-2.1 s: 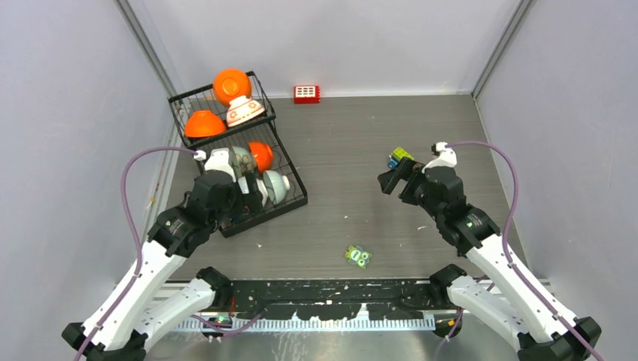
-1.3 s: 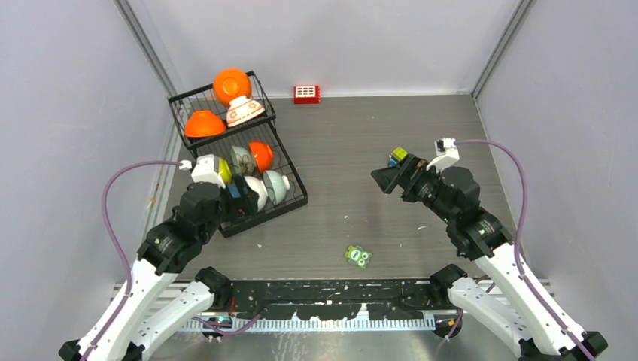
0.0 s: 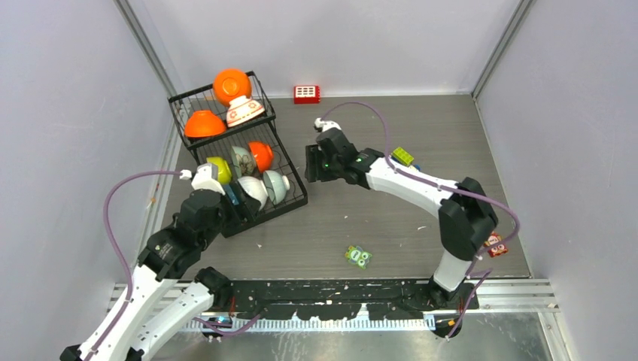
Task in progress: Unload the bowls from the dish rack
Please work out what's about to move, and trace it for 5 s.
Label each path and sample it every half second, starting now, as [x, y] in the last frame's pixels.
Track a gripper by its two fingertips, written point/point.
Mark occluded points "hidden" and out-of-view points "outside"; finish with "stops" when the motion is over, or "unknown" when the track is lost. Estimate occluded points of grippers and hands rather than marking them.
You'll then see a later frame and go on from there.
black wire dish rack with bowls: [239, 157] [239, 157] [239, 157] [241, 157] [251, 159] [275, 166] [297, 171] [304, 173] stops
pale green bowl: [275, 186] [275, 186] [275, 186] [277, 187] [287, 190] [309, 199] [328, 208] [336, 211] stops
robot's left gripper: [237, 208]/[259, 202] [229, 211]/[252, 206] [228, 214]/[250, 209] [228, 214]/[250, 209] [228, 213]/[251, 207] [229, 205]/[252, 200] [235, 195]/[259, 191] [240, 199]/[268, 196] [260, 205]/[285, 205] [298, 214]/[325, 216] [328, 209]/[347, 208]
robot's right gripper: [307, 176]/[322, 173] [300, 185]/[312, 180] [303, 187]/[310, 184] [305, 187]/[306, 187] [315, 189]/[315, 189] [341, 200]/[342, 200] [360, 213]/[361, 213] [358, 209]/[380, 208] [366, 195]/[398, 195] [378, 198]/[408, 200] [379, 206]/[407, 208]

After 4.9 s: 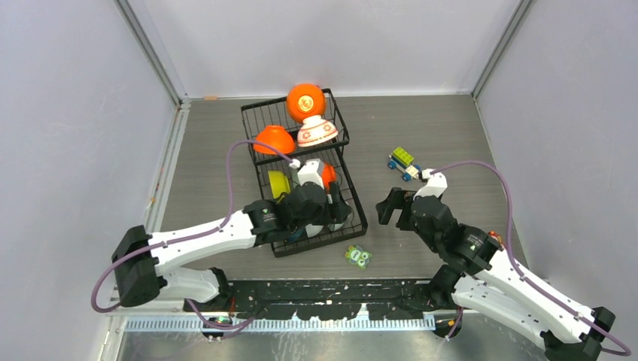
robot's left gripper: [328, 209]/[348, 208] [333, 205]/[349, 204] [330, 206]/[351, 204] [329, 206]/[348, 203] [331, 207]/[347, 205] [328, 212]/[343, 210] [337, 211]/[346, 209] [341, 212]/[344, 211] stops
robot's right gripper: [378, 205]/[407, 208] [382, 209]/[409, 211] [378, 213]/[405, 214] [376, 213]/[402, 215] [375, 214]/[400, 216] [375, 216]/[399, 218] [373, 219]/[397, 220] [372, 219]/[396, 220] [372, 218]/[396, 220] [370, 219]/[392, 221] [364, 220]/[385, 221]

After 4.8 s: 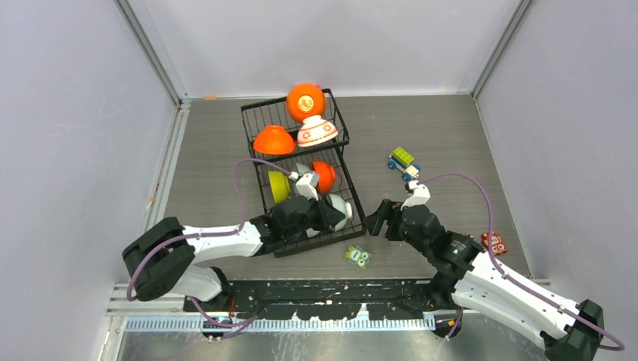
pale green bowl: [338, 211] [339, 207] [342, 205] [341, 198] [320, 216] [306, 229] [310, 232] [311, 234] [313, 237] [315, 238] [321, 235]
robot's left gripper: [341, 214]/[344, 214] [346, 207]/[347, 208] [349, 210]/[350, 211] [343, 205]/[344, 206] [320, 242]/[321, 245] [311, 254]/[312, 257] [310, 256]/[310, 259] [312, 258]/[312, 261] [312, 261]/[312, 264] stops
robot's right gripper: [365, 220]/[387, 222] [364, 218]/[385, 220] [370, 216]/[391, 218] [387, 197]/[410, 198] [370, 194]/[394, 187] [364, 202]/[393, 195] [350, 214]/[373, 207] [326, 216]/[345, 207] [324, 224]/[338, 216] [327, 232]/[336, 226] [329, 232]/[330, 232]

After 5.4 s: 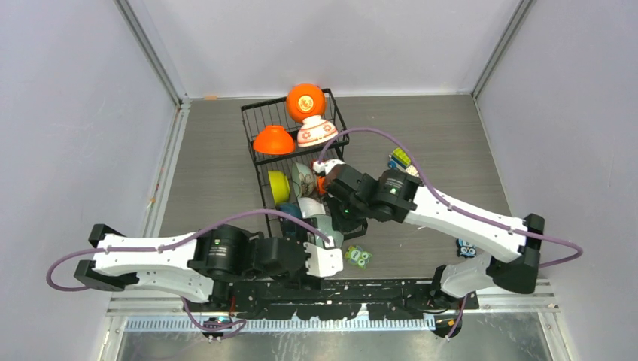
pale green bowl: [325, 233] [342, 218] [343, 214] [340, 212] [339, 214] [338, 217] [338, 219] [338, 215] [362, 179] [434, 141] [452, 132]
robot's left gripper: [308, 230]/[312, 269] [293, 210]/[324, 228] [303, 210]/[334, 207] [312, 211]/[329, 209] [320, 212]/[321, 212] [318, 216]/[319, 216] [318, 217]/[320, 217] [311, 218]/[320, 217] [283, 211]/[314, 209] [229, 218]/[257, 216] [229, 222]/[258, 222]
robot's right gripper: [337, 225]/[338, 225] [368, 209]/[369, 209] [361, 210]/[362, 209] [360, 208]/[361, 208] [360, 208]/[361, 208] [351, 203]/[367, 200] [352, 206]/[361, 204] [355, 210]/[356, 210] [384, 177]/[385, 177] [466, 149]/[467, 150] [462, 153]/[463, 154]

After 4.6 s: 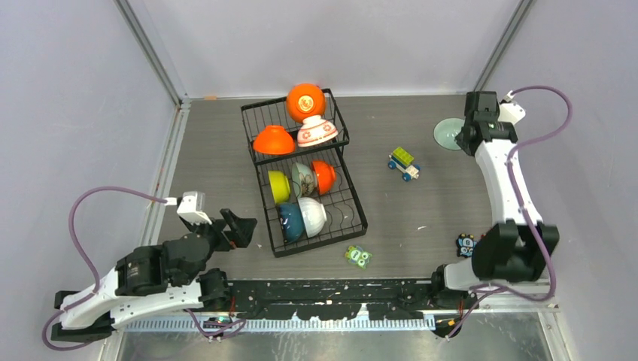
robot's left gripper: [228, 220]/[256, 219] [230, 222]/[260, 223] [228, 221]/[257, 222] [227, 221]/[256, 222] [227, 221]/[256, 222] [225, 222]/[251, 221] [234, 217]/[266, 221] [255, 226]/[285, 228] [263, 226]/[291, 225] [263, 228]/[289, 228] [273, 230]/[292, 231]
robot's right gripper: [469, 147]/[469, 148] [463, 151]/[463, 151] [462, 144]/[462, 144] [460, 141]/[463, 145] [457, 136]/[466, 147] [454, 104]/[473, 126] [419, 142]/[442, 161] [389, 186]/[413, 198] [373, 198]/[402, 206] [360, 189]/[382, 198] [348, 195]/[368, 202]

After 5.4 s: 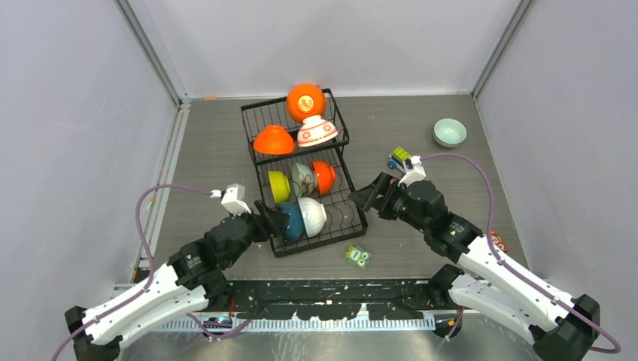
robot's left gripper: [272, 217]/[287, 215] [281, 222]/[293, 219] stops
robot's right gripper: [350, 195]/[369, 201] [350, 197]/[370, 202] [351, 198]/[370, 203] [351, 202]/[371, 207] [352, 209]/[373, 213] stops

